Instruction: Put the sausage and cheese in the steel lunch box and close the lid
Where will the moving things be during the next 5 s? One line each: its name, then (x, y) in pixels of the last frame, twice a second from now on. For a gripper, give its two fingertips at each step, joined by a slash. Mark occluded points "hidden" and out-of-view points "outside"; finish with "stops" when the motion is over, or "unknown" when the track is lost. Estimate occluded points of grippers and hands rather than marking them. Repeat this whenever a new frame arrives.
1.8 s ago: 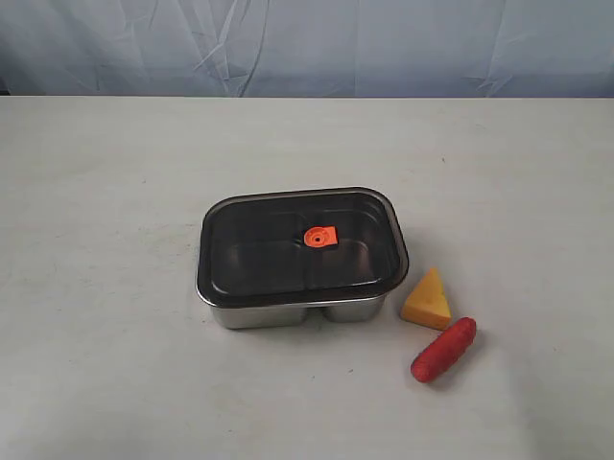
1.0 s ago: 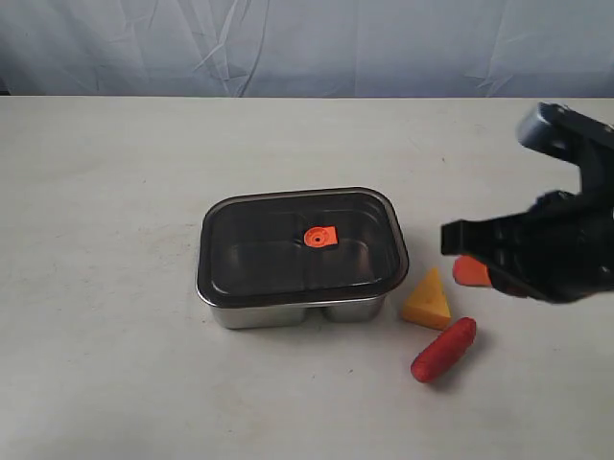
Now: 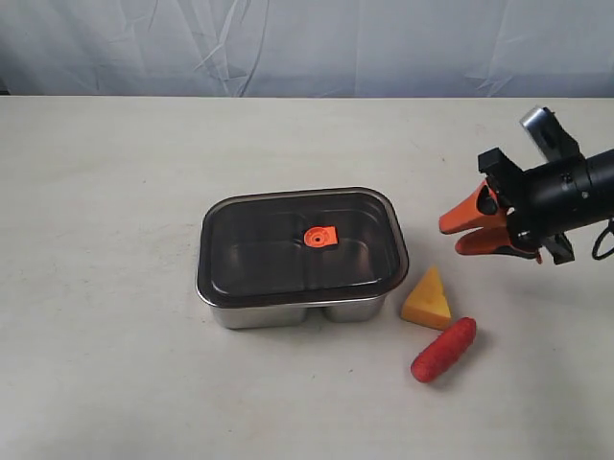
dark translucent lid with orange valve: (302, 246) (299, 248) (296, 249) (294, 250) (344, 175) (394, 101) (532, 176) (604, 283) (590, 330) (583, 345) (583, 345)
robot's right gripper: (441, 223)/(463, 245) (391, 233)/(413, 258) (387, 245)/(395, 254) (381, 253)/(387, 260) (380, 211)/(384, 216) (402, 100)/(406, 103) outside outside outside (529, 298)/(583, 282) (430, 327)/(461, 336)

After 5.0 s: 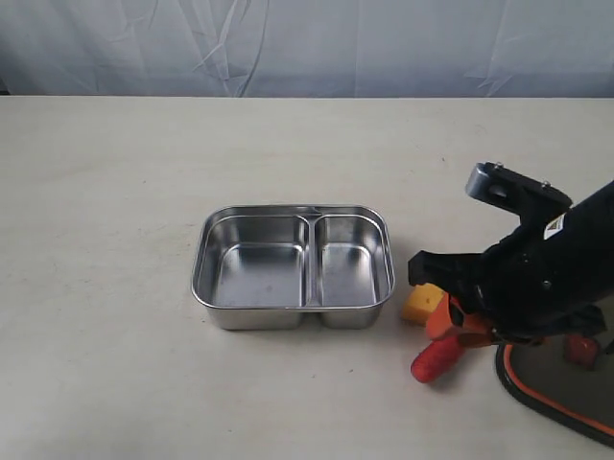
red sausage: (443, 350) (442, 351) (441, 352) (444, 340) (447, 329) (463, 338) (477, 331) (433, 248) (309, 230) (278, 259) (285, 270)
yellow cheese wedge: (427, 302) (426, 301) (426, 301) (419, 296) (412, 291) (411, 287) stops
robot's right gripper: (430, 327)/(461, 336) (431, 353)/(462, 365) (438, 361)/(468, 378) (426, 329)/(453, 346) (423, 329)/(454, 348) (431, 337)/(461, 353) (459, 330)/(495, 342) (437, 257)/(471, 258) (250, 244)/(279, 239) (250, 279)/(291, 263) (352, 231)/(403, 211)

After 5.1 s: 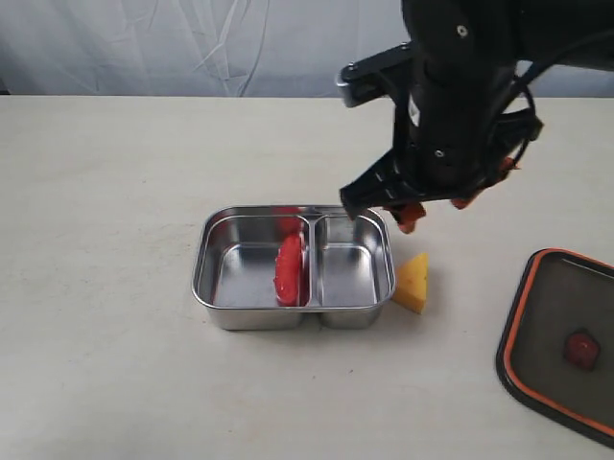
red sausage: (290, 269) (294, 270) (288, 268) (282, 267) (276, 265) stops
yellow cheese wedge: (411, 285) (411, 285) (407, 278) (411, 282) (415, 286) (423, 212) (343, 228) (332, 263) stops
two-compartment steel lunch box: (294, 265) (294, 265) (289, 264) (283, 264) (277, 263) stops
robot's right gripper: (399, 223)/(452, 199) (422, 248)/(474, 245) (387, 266)/(434, 275) (374, 259)/(419, 272) (392, 285)/(433, 292) (410, 217)/(454, 221) (314, 223)/(355, 220) (308, 231)/(355, 227) (398, 248)/(437, 232) (582, 396)/outside (508, 394)/(541, 368)

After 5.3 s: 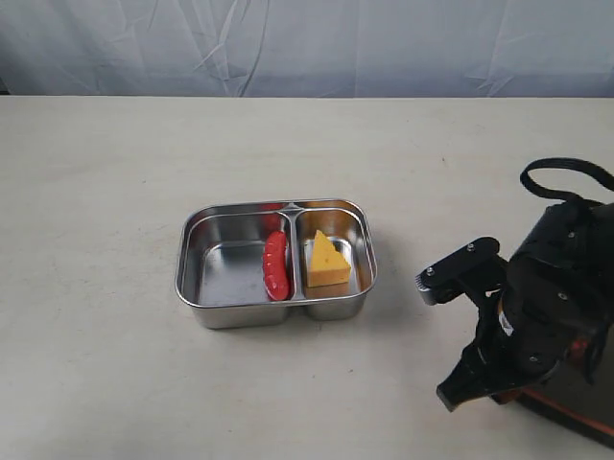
dark translucent lid with orange valve: (583, 345) (568, 312) (521, 191) (479, 238) (421, 213) (406, 200) (413, 176) (398, 128) (357, 115) (311, 115) (252, 111)
robot's left gripper: outside outside outside outside outside outside outside (74, 148)/(112, 184) (97, 128)/(131, 172) (136, 153)/(166, 202) (130, 132)/(162, 181)
robot's right gripper: (489, 390)/(521, 366) (491, 380)/(504, 372) (446, 217)/(462, 211) (422, 323)/(433, 308) (377, 281)/(383, 263) (372, 263)/(373, 258) (372, 241)/(373, 237) (342, 102)/(346, 103) (285, 76)/(289, 78) (210, 56)/(215, 58) (155, 63)/(161, 65)

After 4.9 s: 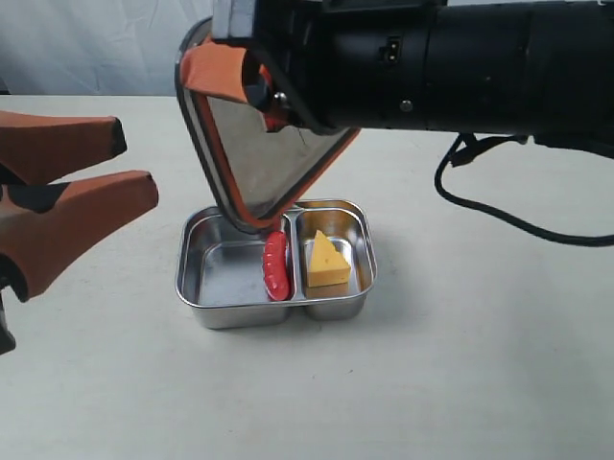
dark translucent lid with orange valve: (273, 113) (190, 112) (142, 120) (155, 107) (155, 90) (171, 82) (200, 142) (182, 185) (180, 195) (209, 199) (210, 196)
robot's left gripper: (131, 132)/(163, 182) (107, 121)/(146, 161) (116, 129)/(151, 162) (126, 142)/(137, 152) (106, 118)/(120, 132) (71, 91)/(86, 105) (130, 127)/(136, 149) (113, 160)/(115, 179) (116, 179)/(118, 198) (137, 181)/(140, 199) (127, 171)/(132, 191)
robot's right gripper: (182, 73)/(187, 76) (82, 68)/(89, 70) (28, 70)/(37, 72) (19, 86)/(27, 87) (34, 105)/(38, 105) (164, 387)/(164, 387) (414, 198)/(414, 198) (436, 200)/(436, 200) (448, 179)/(448, 179) (485, 174)/(485, 174) (447, 152)/(447, 152)

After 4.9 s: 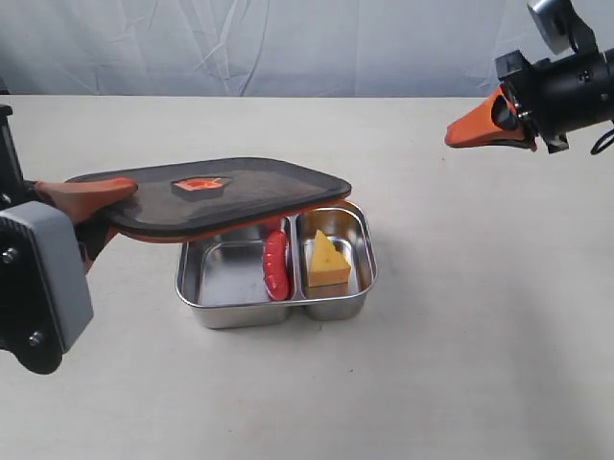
dark translucent lid with orange valve: (209, 197) (214, 192) (219, 198) (218, 193) (213, 177) (213, 173) (216, 176) (200, 155) (210, 170) (221, 191) (213, 182)
robot's left gripper: (134, 178)/(138, 197) (144, 204)/(144, 223) (146, 161)/(146, 181) (143, 165)/(143, 184) (113, 148)/(119, 170) (110, 147)/(117, 169) (106, 154)/(114, 177) (98, 147)/(108, 170) (106, 149)/(115, 171) (122, 171)/(130, 194) (118, 155)/(127, 178)
robot's right gripper: (445, 138)/(445, 138) (413, 167)/(413, 167) (393, 183)/(393, 183) (380, 146)/(380, 146) (354, 145)/(354, 145) (402, 170)/(402, 170) (353, 248)/(353, 248) (308, 295)/(332, 175) (324, 254)/(373, 159) (298, 229)/(338, 114) (305, 182)/(311, 150)

